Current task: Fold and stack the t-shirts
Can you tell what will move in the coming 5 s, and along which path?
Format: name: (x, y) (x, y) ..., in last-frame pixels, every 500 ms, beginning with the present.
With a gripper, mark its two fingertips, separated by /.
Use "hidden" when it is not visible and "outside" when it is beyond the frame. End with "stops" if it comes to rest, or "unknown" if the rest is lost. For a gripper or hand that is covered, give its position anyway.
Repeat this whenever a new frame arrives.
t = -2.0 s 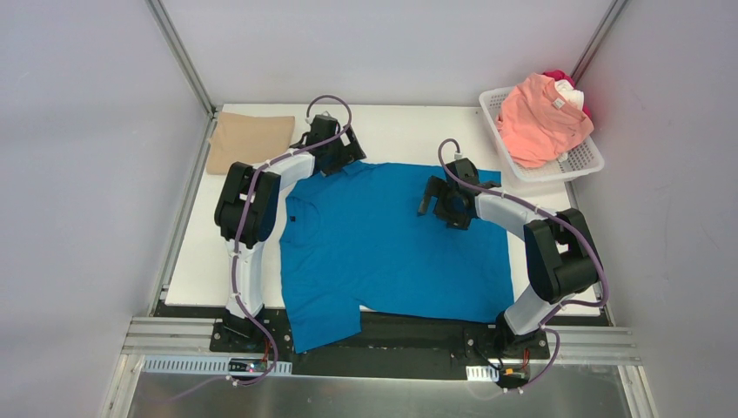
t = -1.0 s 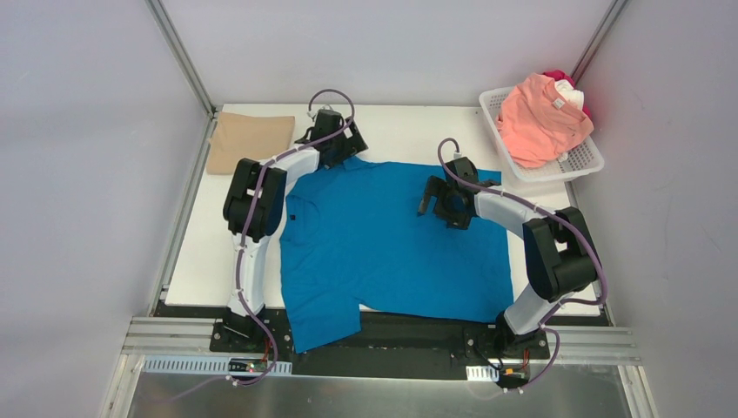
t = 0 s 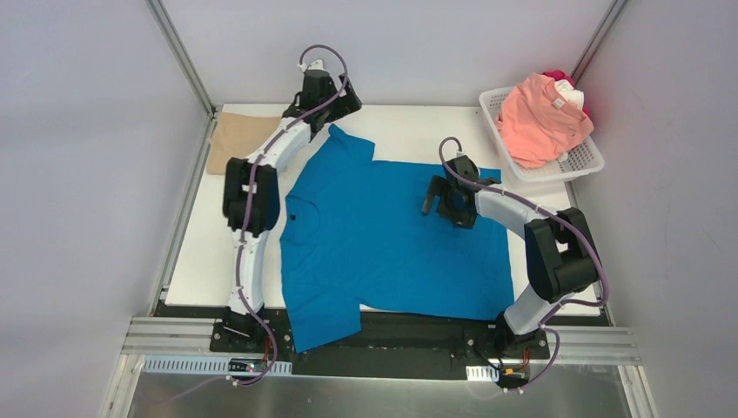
blue t-shirt: (389, 237) (389, 237) (389, 227) (390, 212) (386, 200) stops
robot's left gripper: (336, 113)/(362, 102) (325, 172)/(353, 162) (319, 171)/(345, 160) (316, 150)/(340, 136) (312, 139)/(334, 124) (305, 143)/(335, 131) (296, 268)/(329, 262) (299, 304)/(318, 299) (310, 303)/(311, 303) (321, 284)/(322, 284) (329, 273)/(330, 273)
robot's right gripper: (426, 213)/(455, 223) (451, 191)/(479, 206) (450, 184)/(476, 197) (447, 161)/(472, 174) (443, 149)/(468, 161) (445, 145)/(475, 158) (466, 221)/(493, 242) (478, 228)/(503, 251) (487, 230)/(511, 256) (490, 251)/(506, 274) (492, 258)/(494, 260)

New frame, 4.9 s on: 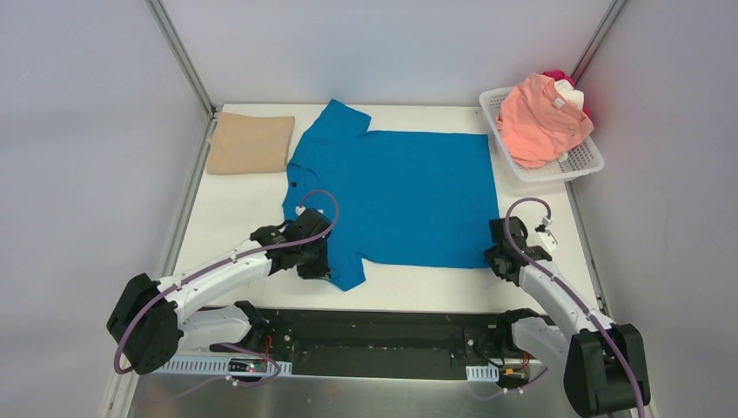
blue t-shirt: (386, 196) (387, 193) (388, 184) (387, 176) (387, 173) (387, 174) (387, 174) (387, 190) (381, 222) (375, 240) (374, 241)
robot's left gripper: (329, 276)/(330, 276) (330, 239)/(331, 239) (322, 196)/(323, 196) (317, 171)/(318, 171) (317, 160)/(319, 159) (301, 145)/(329, 135) (313, 188)/(339, 176) (308, 218)/(333, 206) (296, 257)/(321, 241) (285, 273)/(311, 254) (280, 232)/(308, 214)
robot's right gripper: (492, 257)/(496, 262) (491, 244)/(491, 244) (491, 215)/(491, 215) (495, 200)/(495, 200) (495, 194)/(495, 194) (478, 179)/(499, 198) (445, 188)/(472, 205) (442, 210)/(469, 225) (433, 246)/(459, 264) (440, 269)/(466, 290) (456, 221)/(483, 242)

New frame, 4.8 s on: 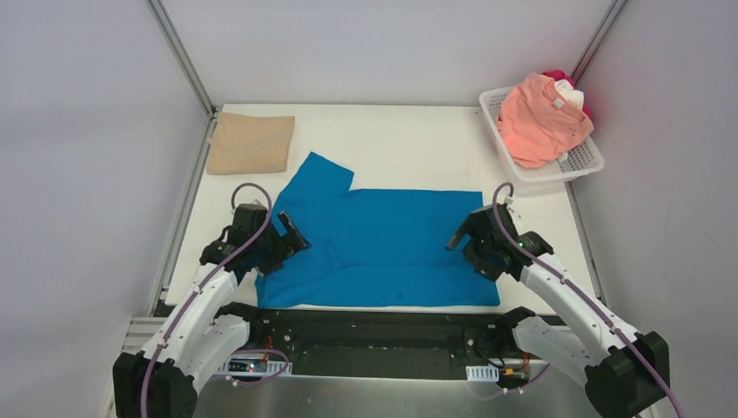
robot's left gripper: (283, 263)/(309, 244) (285, 171)/(315, 157) (293, 139)/(322, 128) (298, 141)/(324, 134) (307, 149)/(324, 144) (310, 154)/(319, 152) (315, 155)/(316, 155) (313, 152)/(314, 152) (314, 154)/(315, 154) (313, 159)/(314, 159) (309, 177)/(310, 177)
robot's right gripper: (449, 247)/(476, 268) (466, 192)/(493, 213) (464, 178)/(491, 198) (463, 178)/(489, 196) (463, 179)/(489, 197) (463, 180)/(489, 198) (468, 180)/(493, 197) (471, 178)/(487, 189) (474, 184)/(485, 193) (479, 191)/(481, 194) (479, 193)/(479, 193)

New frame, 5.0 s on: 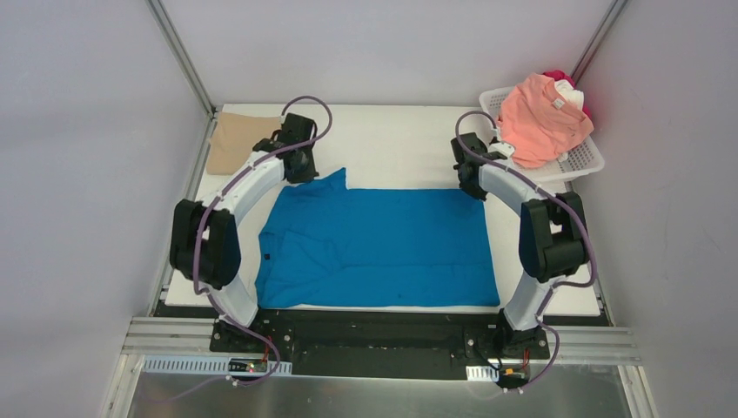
blue t-shirt: (375, 246) (377, 256) (377, 261) (377, 263) (377, 265) (377, 266) (377, 266) (384, 251) (401, 218) (396, 206) (391, 197)
robot's left gripper: (308, 179)/(309, 179) (301, 217)/(302, 216) (289, 233)/(290, 232) (283, 247)/(284, 247) (276, 270)/(278, 268) (260, 274)/(289, 250) (305, 266)/(334, 249) (308, 269)/(337, 252) (346, 175)/(370, 160) (379, 135)/(396, 119) (373, 124)/(390, 108)
robot's right gripper: (479, 194)/(479, 194) (488, 209)/(488, 209) (493, 213)/(493, 213) (495, 216)/(495, 216) (492, 242)/(494, 243) (483, 233)/(515, 251) (437, 219)/(465, 237) (439, 230)/(466, 247) (433, 241)/(461, 256) (388, 262)/(417, 265) (382, 266)/(411, 268)

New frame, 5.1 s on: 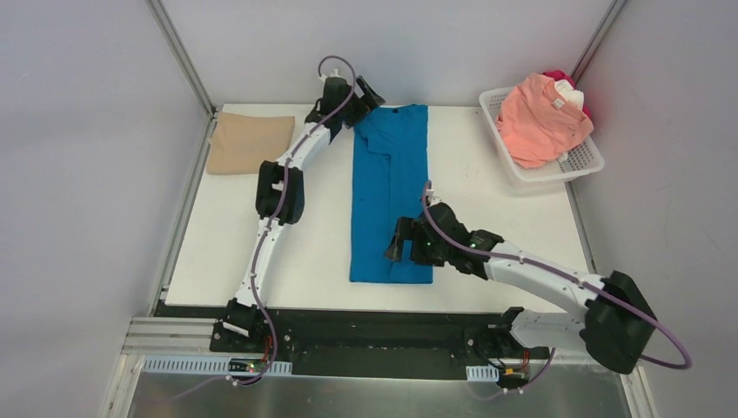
blue t-shirt: (391, 194) (391, 194) (391, 194) (391, 194) (390, 198) (387, 206) (387, 184) (387, 176) stops
robot's left gripper: (365, 114)/(384, 99) (342, 98)/(367, 85) (330, 271)/(357, 263) (350, 274)/(360, 271) (357, 280)/(358, 279) (359, 273)/(360, 272) (359, 207)/(360, 207) (359, 177)/(360, 176) (358, 180)/(360, 179) (342, 168)/(363, 154) (331, 189)/(356, 174)
robot's right gripper: (386, 254)/(415, 257) (420, 244)/(449, 254) (424, 270)/(450, 282) (425, 274)/(437, 280) (426, 286)/(426, 286) (426, 287)/(426, 287) (425, 217)/(425, 217) (425, 178)/(425, 178) (423, 176)/(423, 176) (414, 155)/(431, 164) (421, 173)/(447, 188)

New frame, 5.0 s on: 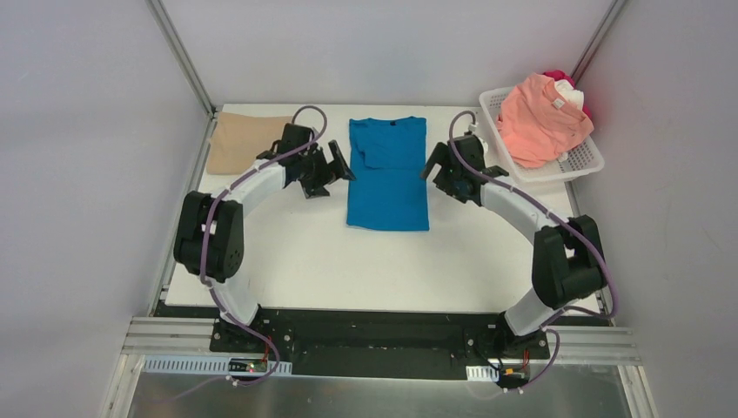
blue t-shirt: (387, 174) (387, 174) (387, 174) (387, 174) (381, 209) (376, 236) (375, 232) stops
robot's left gripper: (332, 193)/(356, 178) (338, 225)/(357, 214) (349, 223)/(351, 223) (350, 223)/(351, 223) (336, 248)/(336, 248) (323, 245)/(323, 245) (325, 211)/(326, 210) (337, 189)/(338, 189) (346, 185)/(346, 185) (327, 188)/(354, 175) (328, 209)/(355, 202)
robot's right gripper: (421, 176)/(447, 191) (418, 215)/(441, 234) (421, 223)/(433, 234) (423, 228)/(423, 228) (420, 260)/(420, 260) (418, 269)/(418, 269) (419, 236)/(419, 236) (424, 219)/(424, 219) (425, 214)/(425, 214) (423, 191)/(441, 212) (424, 197)/(441, 217)

